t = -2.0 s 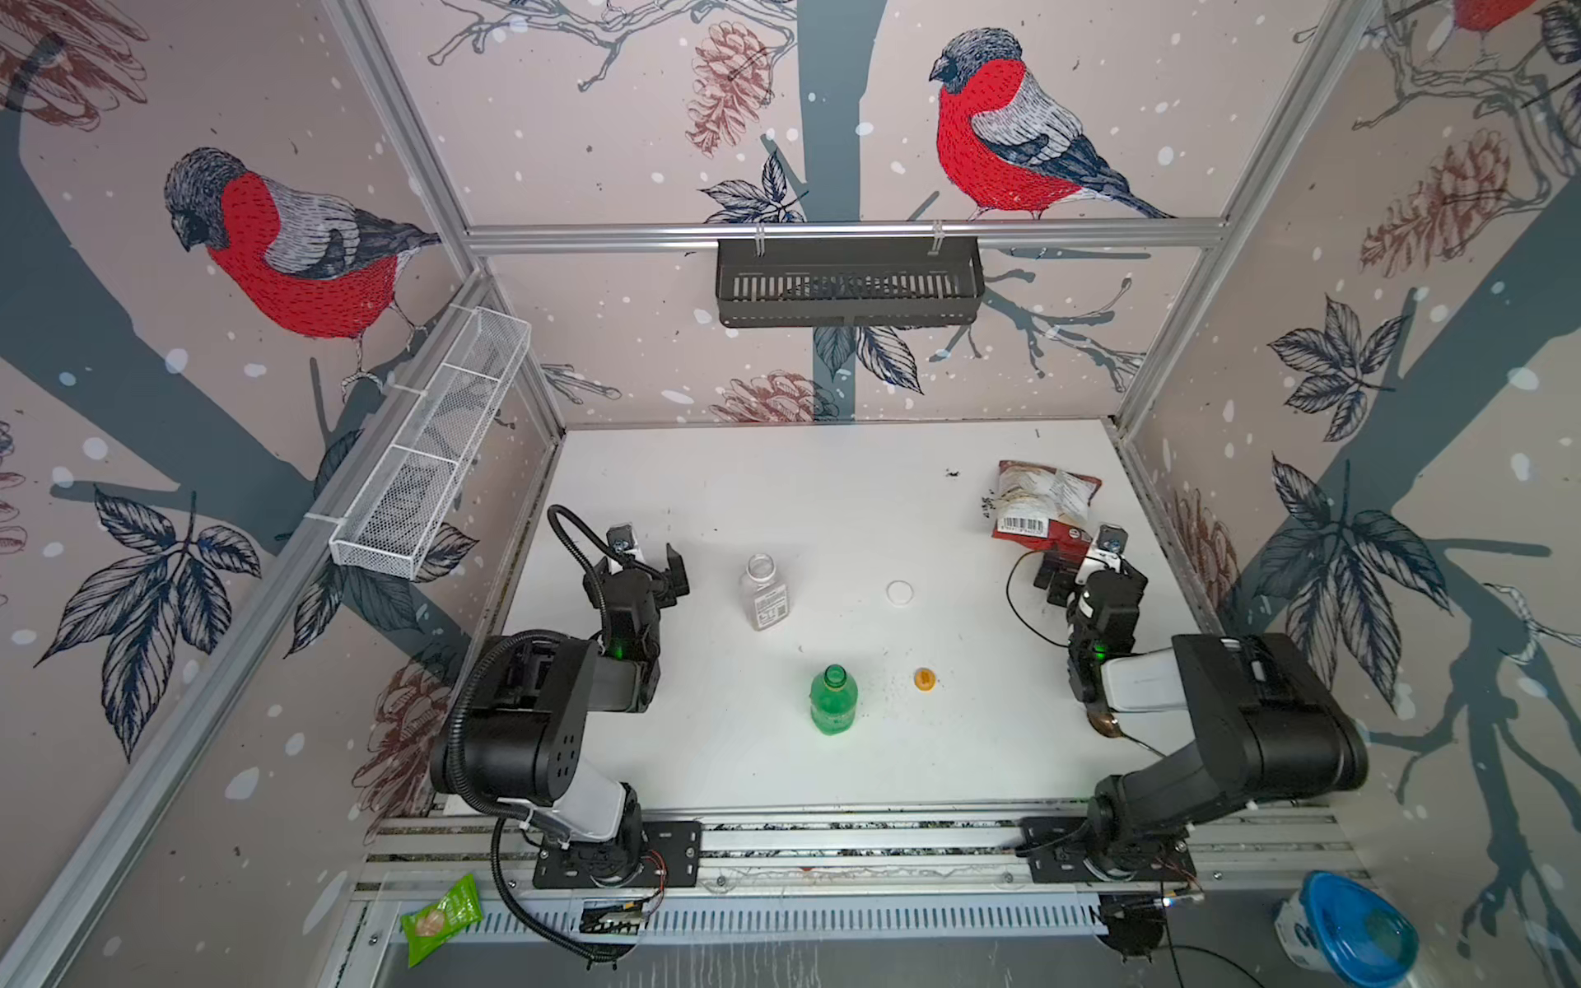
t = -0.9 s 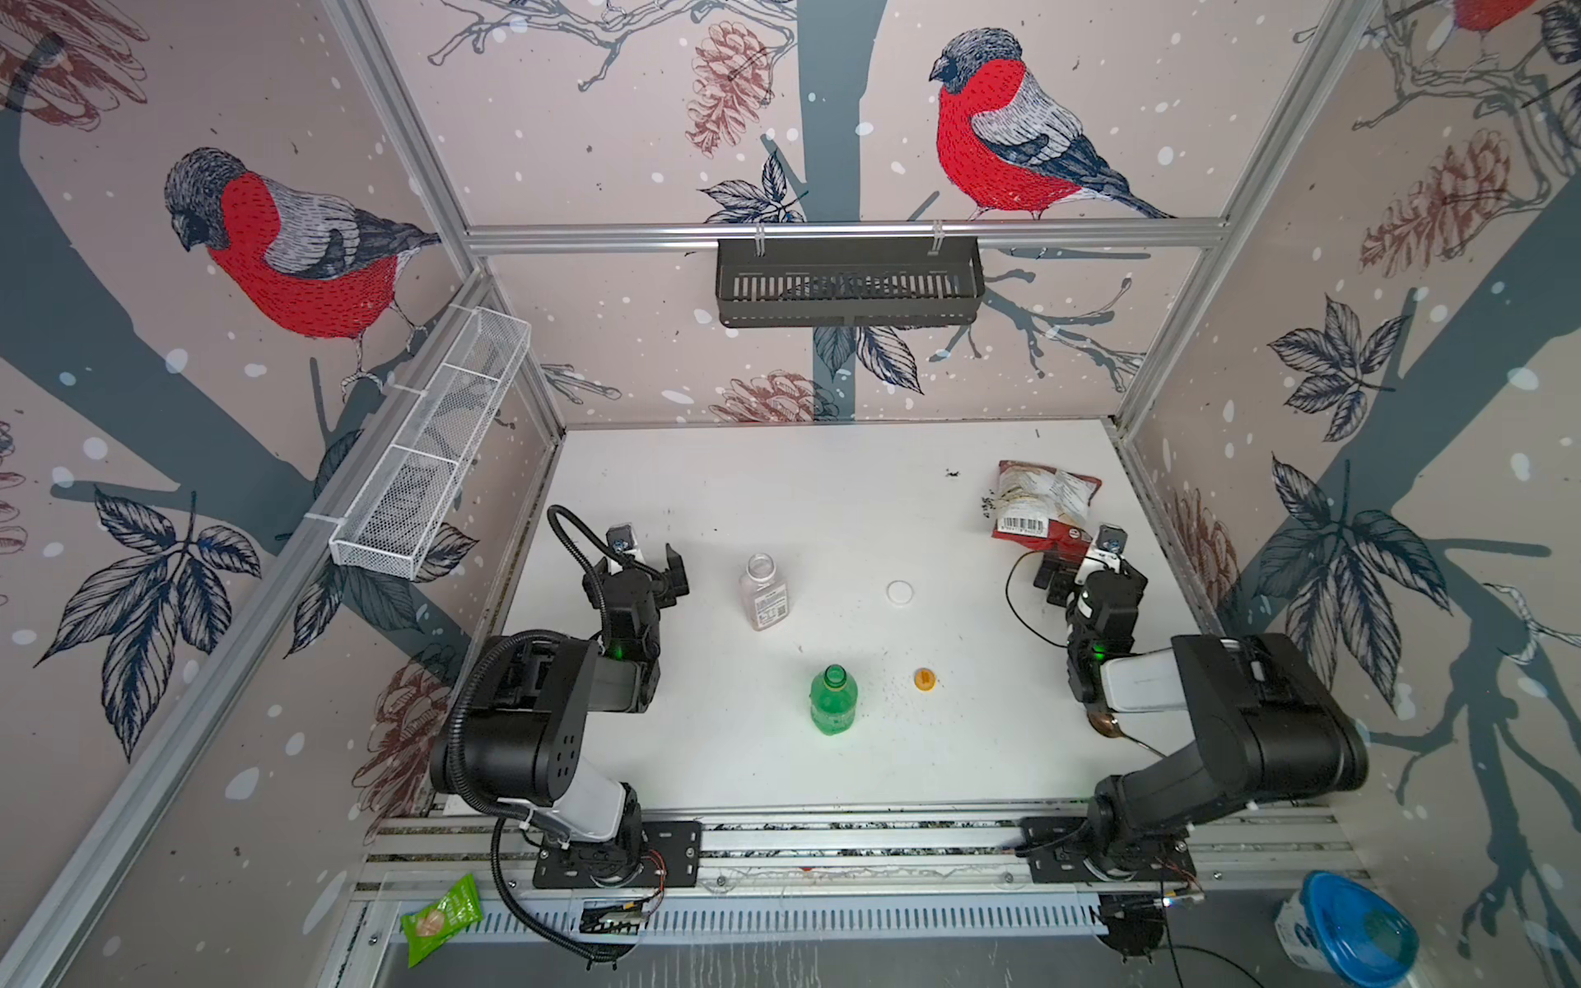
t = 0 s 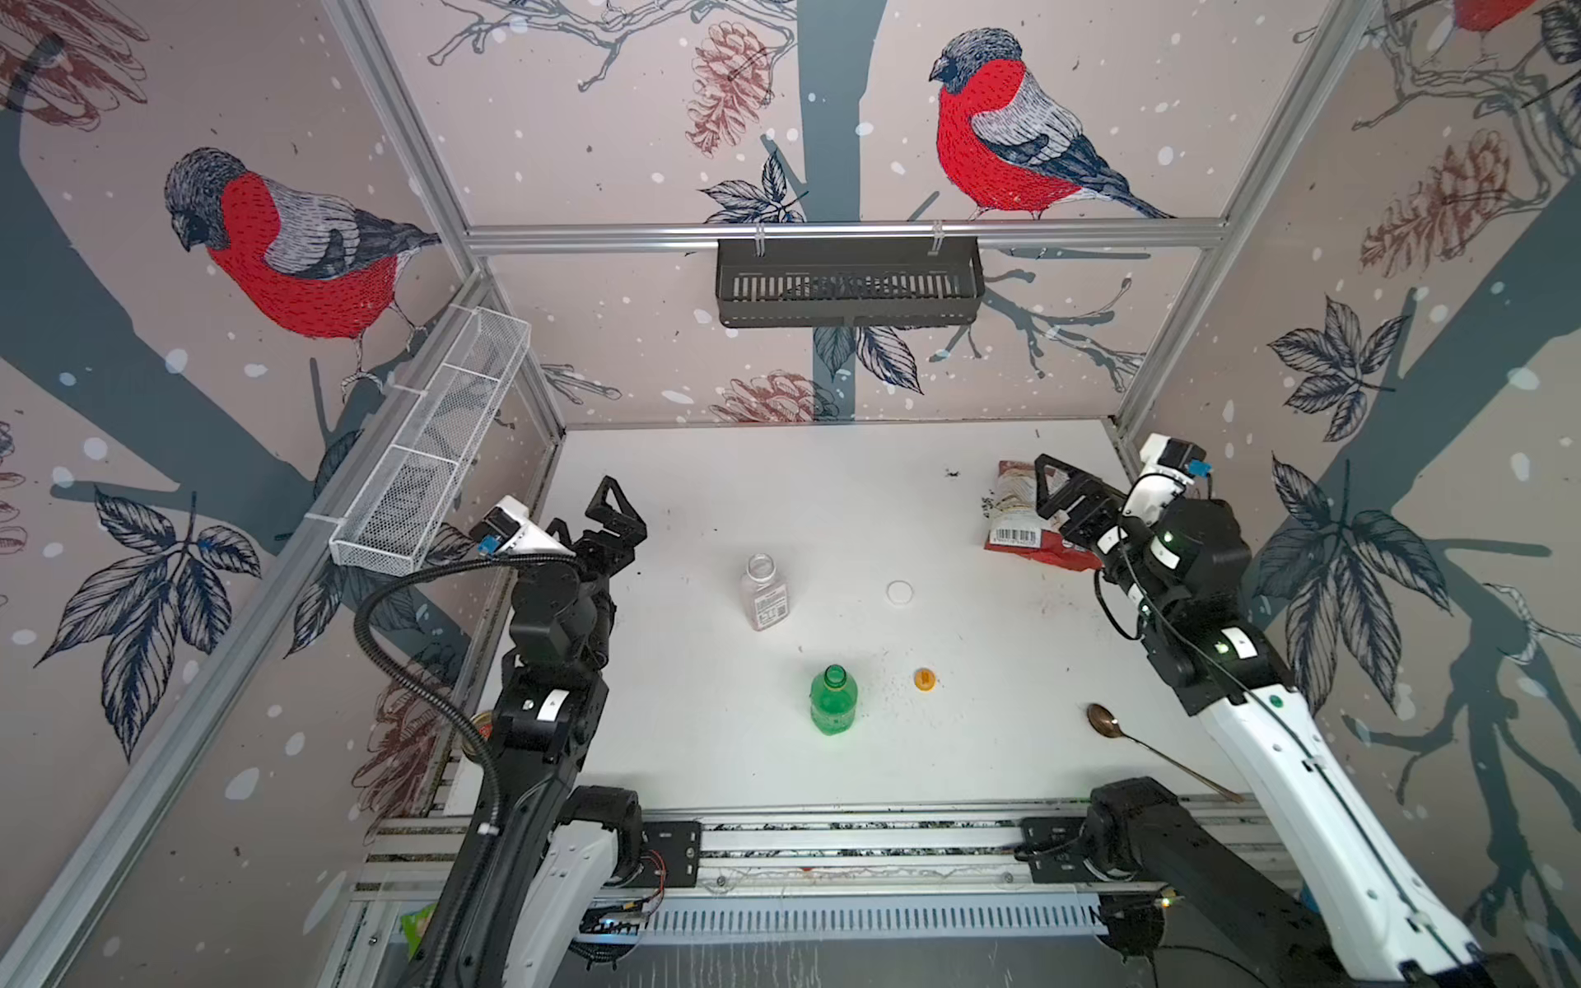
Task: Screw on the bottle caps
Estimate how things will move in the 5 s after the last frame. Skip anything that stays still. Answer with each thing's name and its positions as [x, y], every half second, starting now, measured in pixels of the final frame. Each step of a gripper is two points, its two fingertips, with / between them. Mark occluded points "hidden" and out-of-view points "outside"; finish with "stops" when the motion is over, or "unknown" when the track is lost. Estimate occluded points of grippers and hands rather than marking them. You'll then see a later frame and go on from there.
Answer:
green plastic bottle: [833, 699] [833, 699] [833, 699] [833, 699] [833, 699] [833, 699] [851, 670] [892, 605] [868, 624] [838, 657] [820, 676]
robot's left gripper: [560, 520]/[609, 480] [602, 589]/[666, 566] [606, 608]/[674, 591] [614, 607]/[681, 592] [619, 607]/[685, 593] [619, 608]/[685, 594] [636, 603]/[701, 596] [716, 580]/[778, 615] [781, 606]/[821, 674] [804, 637]/[832, 713] [811, 647]/[835, 718]
robot's right gripper: [1048, 463]/[1091, 487] [881, 610]/[941, 592] [818, 696]/[862, 664] [816, 691]/[848, 667] [820, 689]/[846, 669] [825, 689]/[842, 675] [837, 668]/[855, 654] [904, 607]/[924, 596] [899, 626]/[917, 611] [858, 659]/[872, 641] [838, 676]/[852, 657]

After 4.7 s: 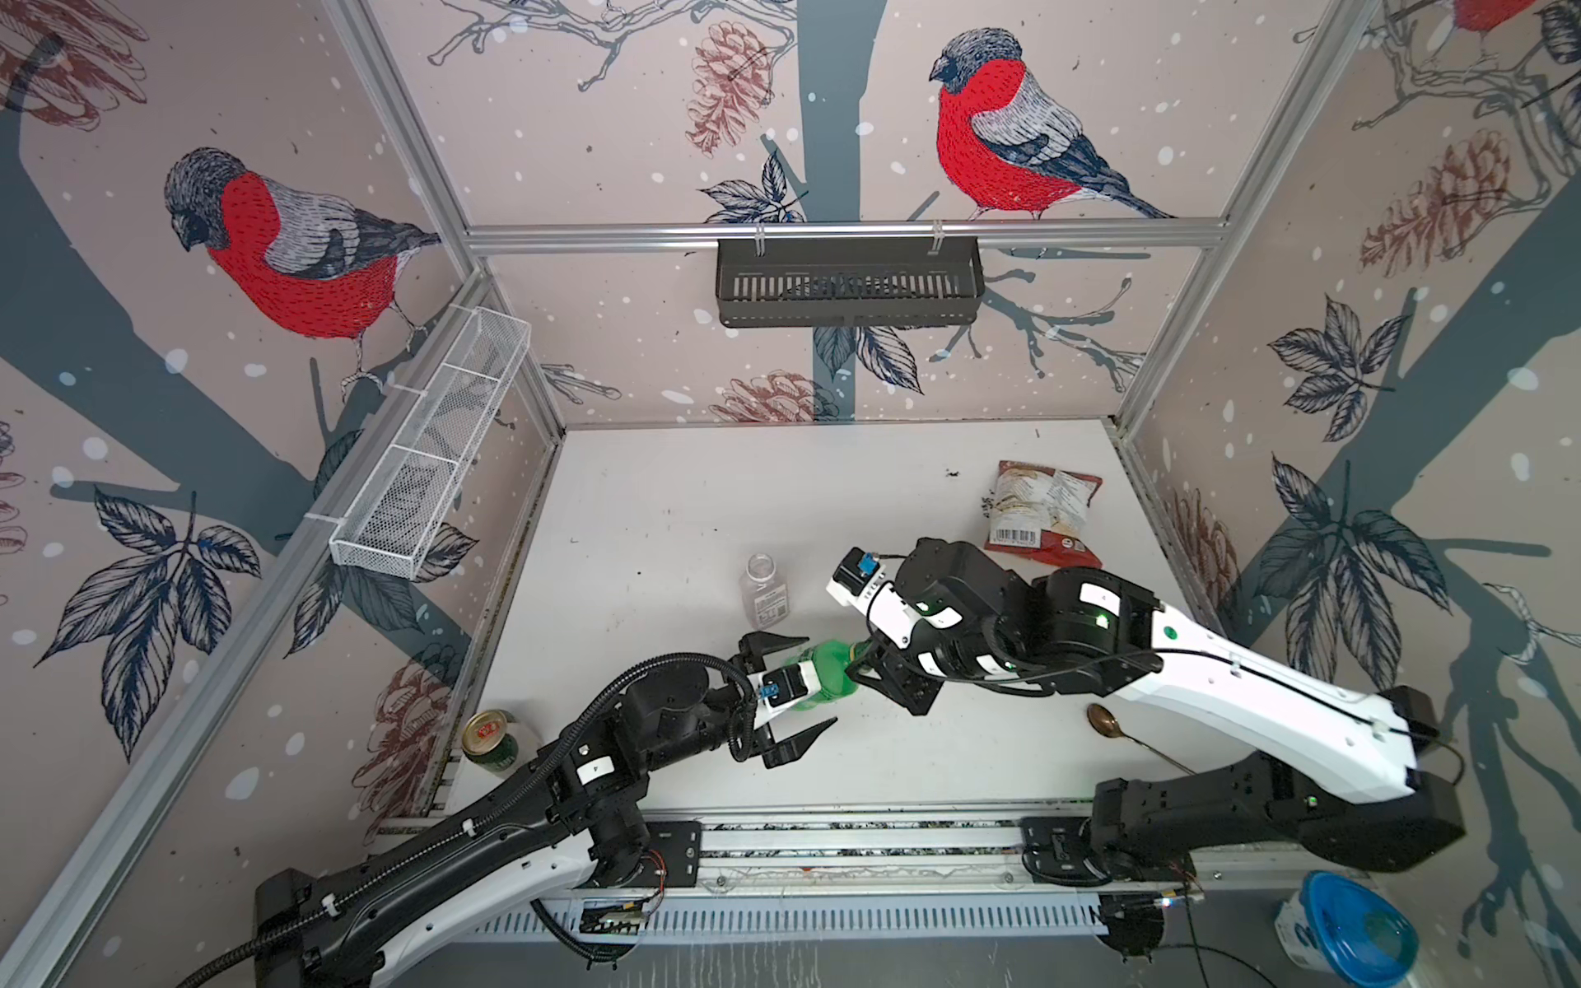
robot's left gripper: [807, 641]/[834, 717] [813, 651]/[835, 718] [807, 650]/[829, 714] [808, 655]/[828, 711] [808, 662]/[824, 707] [810, 665]/[824, 706] [810, 664]/[824, 702] stops
robot's right gripper: [845, 672]/[859, 653] [837, 677]/[850, 658] [836, 678]/[850, 659] [836, 685]/[849, 666] [833, 688]/[847, 668] [832, 689]/[849, 666] [837, 671]/[882, 619] [881, 619]/[931, 589] [919, 639]/[969, 631] [913, 681]/[954, 672] [909, 683]/[944, 676]

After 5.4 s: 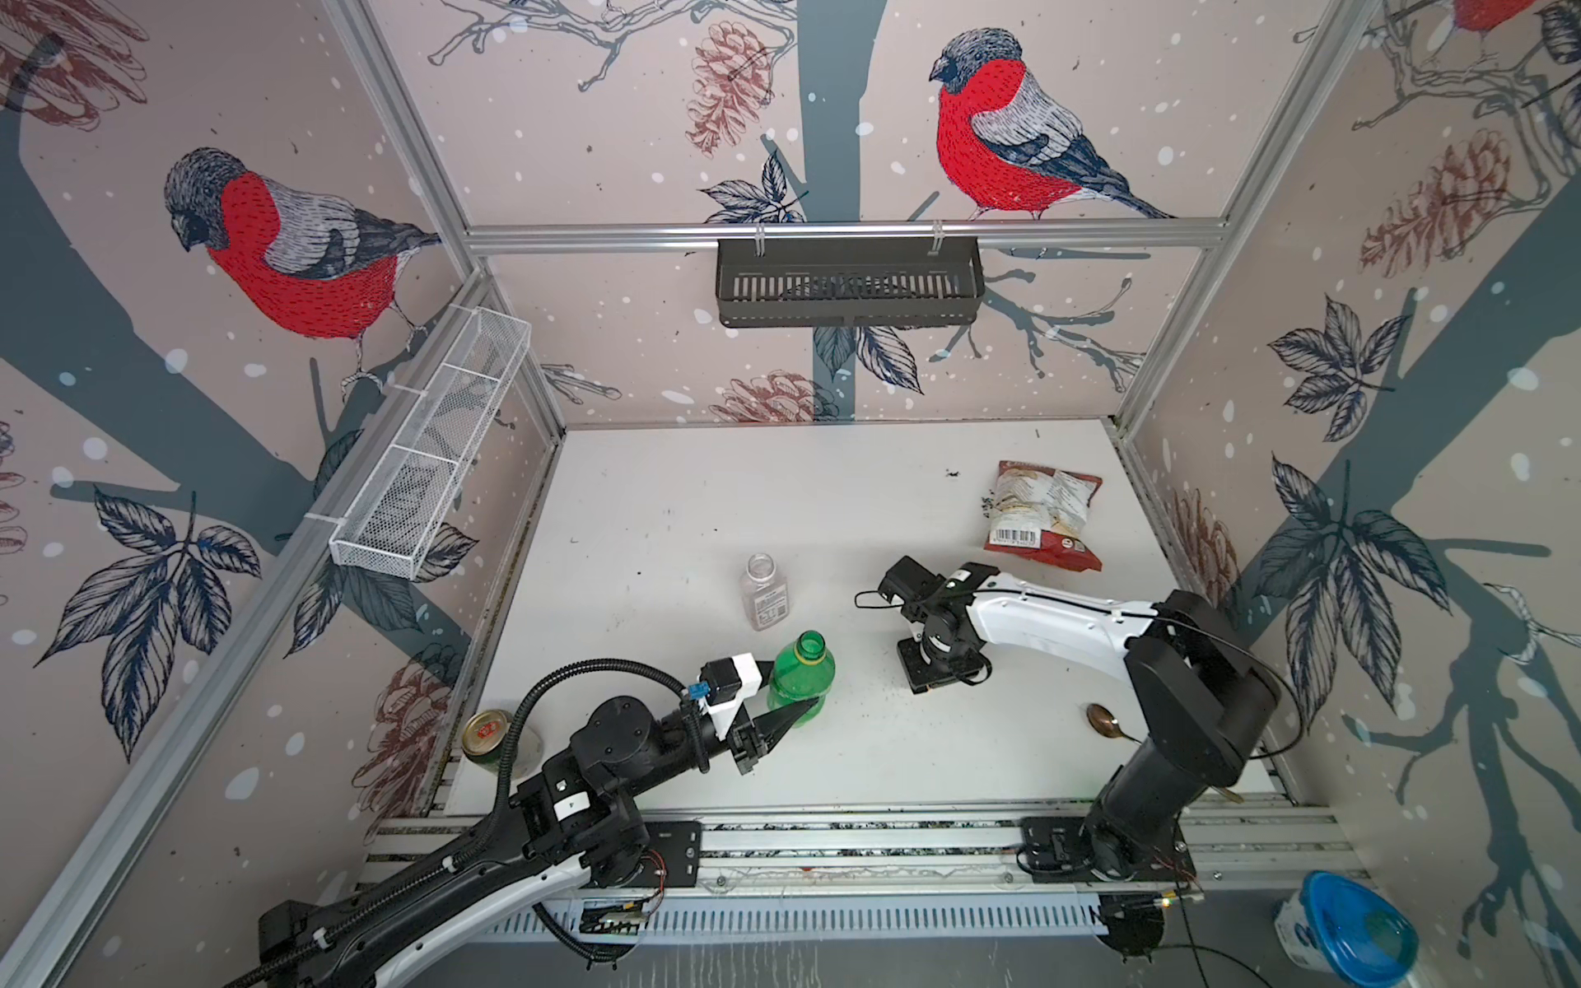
green plastic bottle: [798, 677] [797, 677] [795, 677] [795, 677] [796, 677] [799, 681] [802, 688] [805, 695] [805, 700] stops
yellow bottle cap: hidden hidden hidden hidden hidden [893, 620] [861, 645] [844, 659] [840, 667] hidden hidden
robot's left gripper: [801, 663]/[816, 695] [797, 661]/[814, 693] [797, 662]/[813, 694] [797, 662]/[813, 695] [798, 664]/[814, 696] [802, 668]/[818, 699] [806, 676]/[821, 709] [809, 681]/[823, 714] stops
robot's right gripper: [909, 685]/[938, 679] [909, 683]/[932, 678] [910, 684]/[931, 680] [910, 682]/[929, 679] [899, 654]/[916, 649] [878, 618]/[895, 608] [841, 649]/[855, 635] [827, 666]/[840, 651] [823, 682]/[836, 667] stops

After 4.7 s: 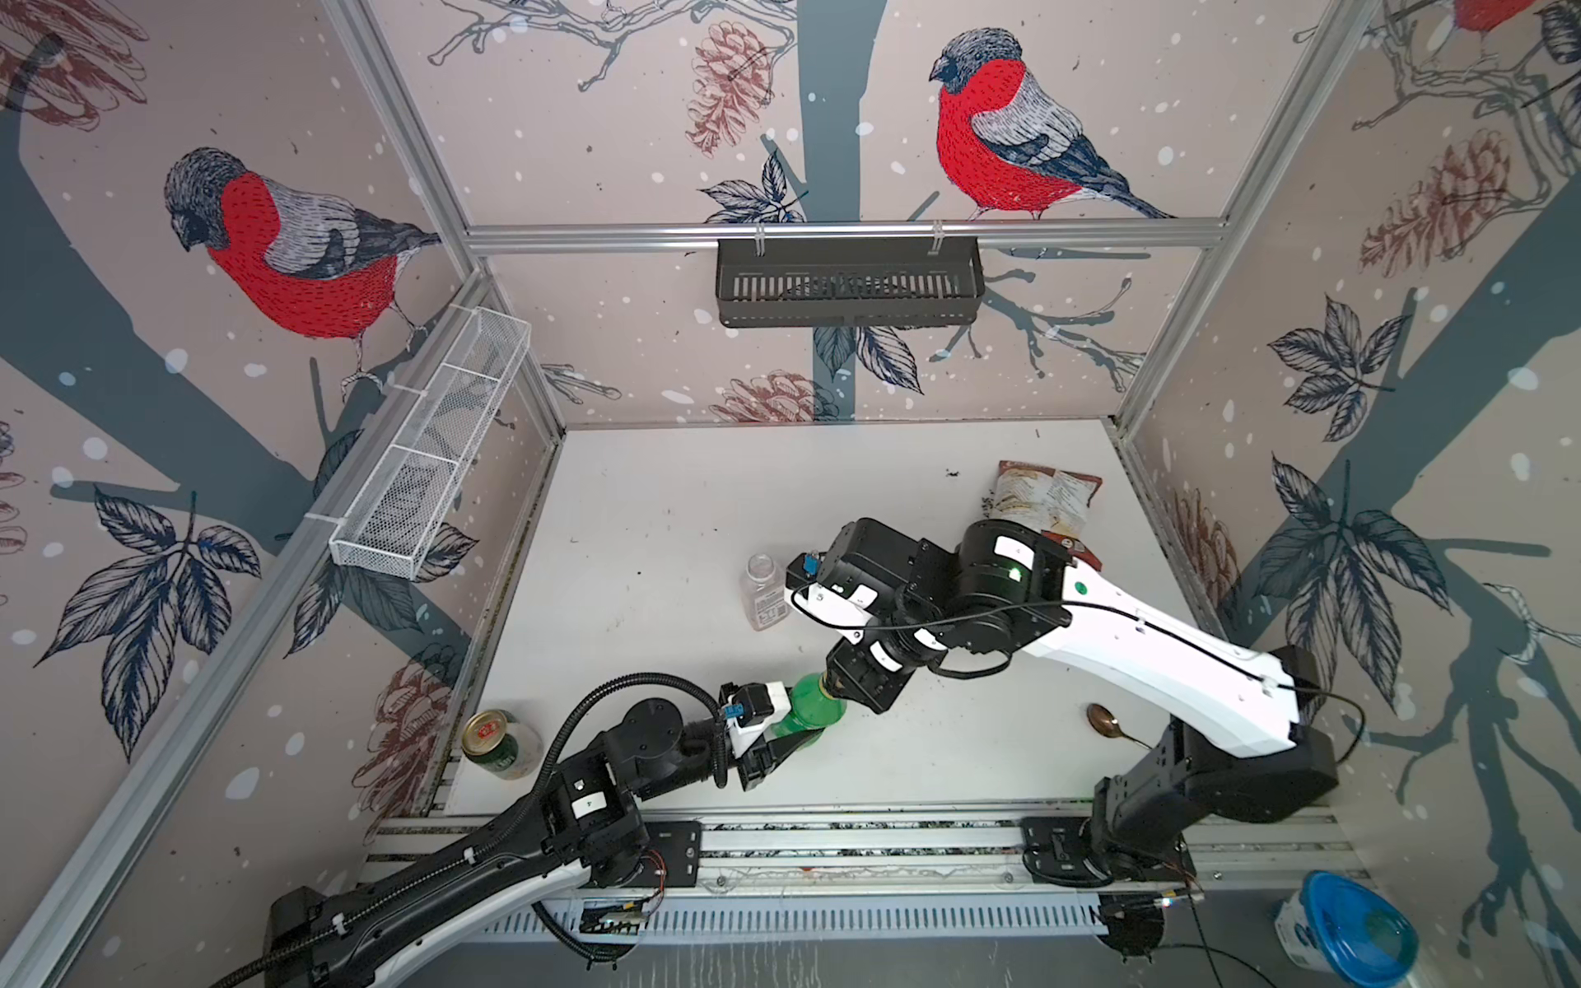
robot's right gripper: [824, 689]/[838, 673] [823, 693]/[838, 677] [821, 698]/[836, 682] [818, 699]/[834, 681] [815, 700]/[832, 681] [811, 700]/[830, 679] [806, 704]/[830, 677] [801, 704]/[833, 668] [796, 703]/[840, 650] [827, 665]/[876, 622] [823, 668]/[871, 627]

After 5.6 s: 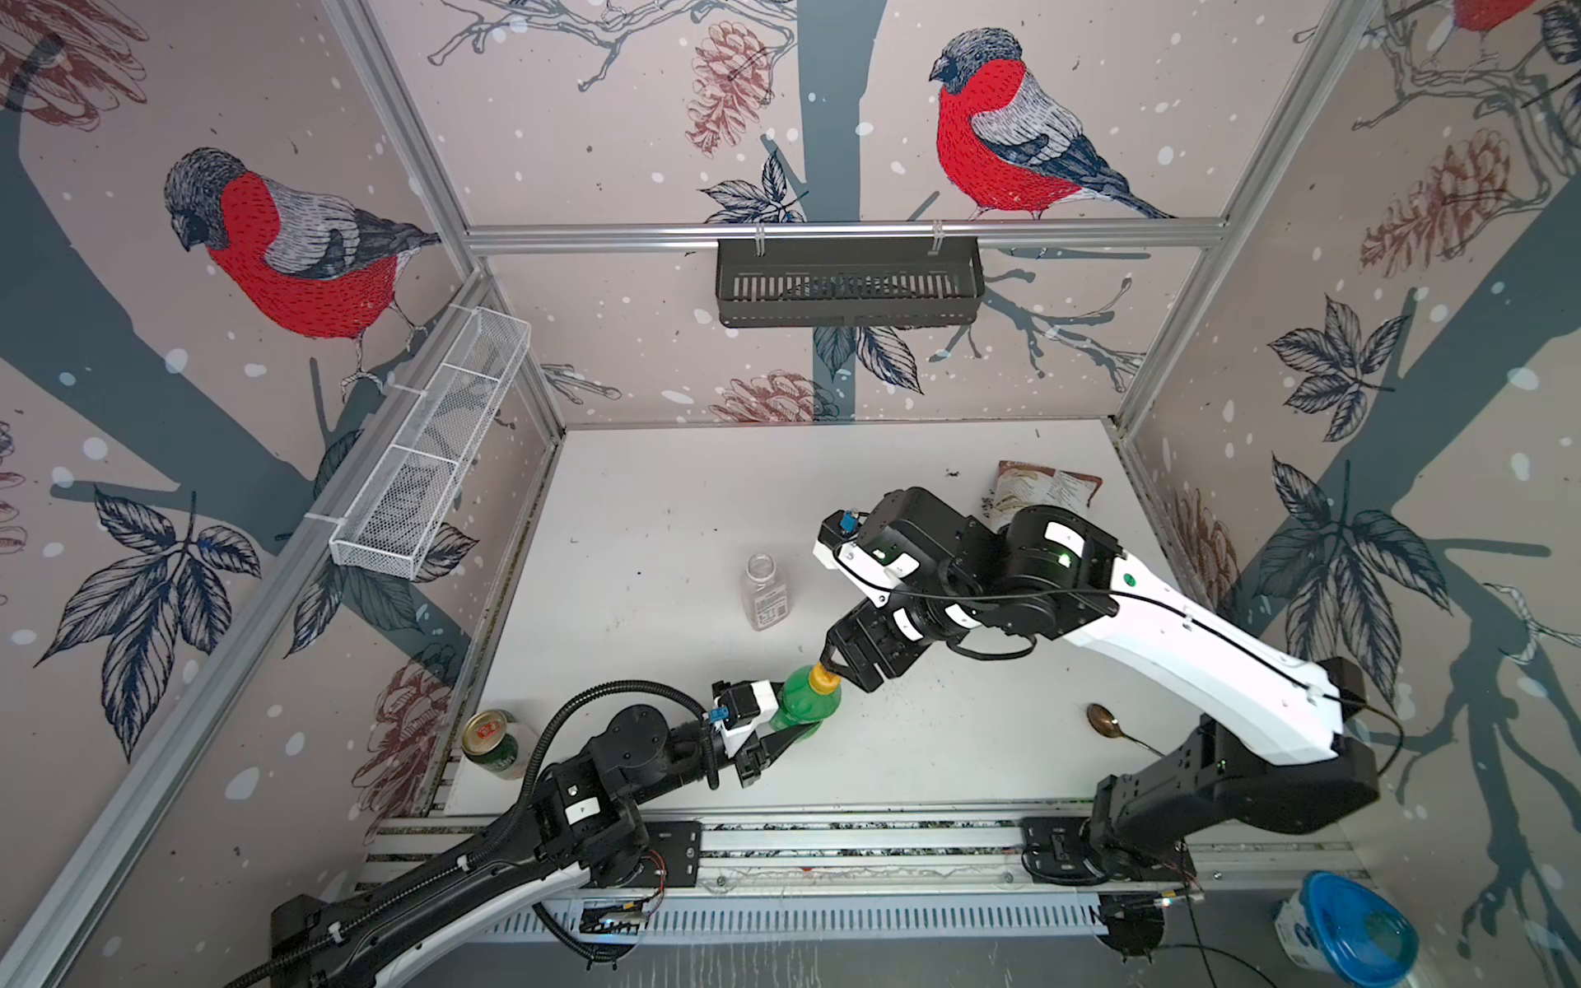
green plastic bottle: [803, 699] [803, 697] [807, 704] [812, 718] stops
yellow bottle cap: [825, 677] [823, 675] [831, 682] [838, 699] [842, 711] [842, 714] [842, 713] [842, 712] [839, 706] hidden [840, 709]
robot's left gripper: [806, 684]/[819, 716] [806, 683]/[819, 715] [811, 689]/[822, 721] [820, 710]/[829, 744] stops
robot's right gripper: [820, 660]/[866, 623] [821, 657]/[867, 619] [862, 697]/[890, 641] [877, 730]/[882, 666] [857, 739]/[861, 663] [844, 733]/[850, 656] [838, 730]/[845, 653] [833, 727]/[841, 651] [825, 719]/[835, 643] [816, 712]/[828, 636] [831, 720]/[841, 642]

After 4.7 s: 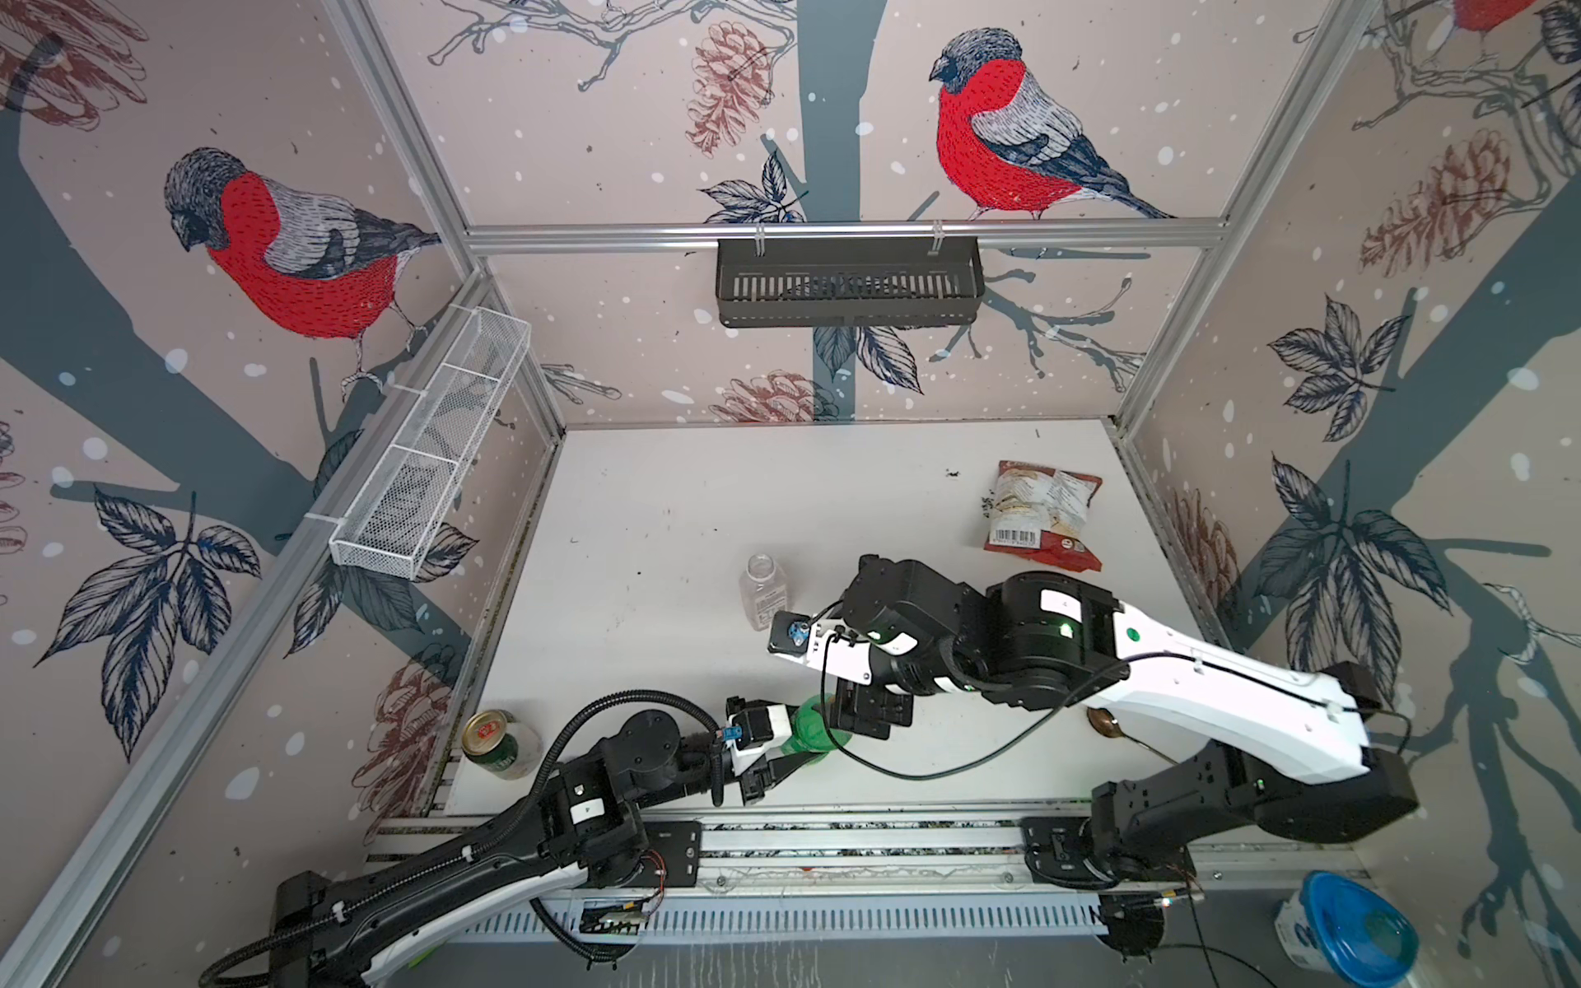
robot's right gripper: [809, 705]/[823, 630] [841, 726]/[850, 647] [837, 713]/[848, 639] [824, 701]/[837, 630] [811, 674]/[829, 605] [841, 715]/[851, 640] [836, 717]/[844, 643] [818, 709]/[827, 636] [810, 697]/[823, 621] [871, 737]/[868, 667] [861, 764]/[855, 714]

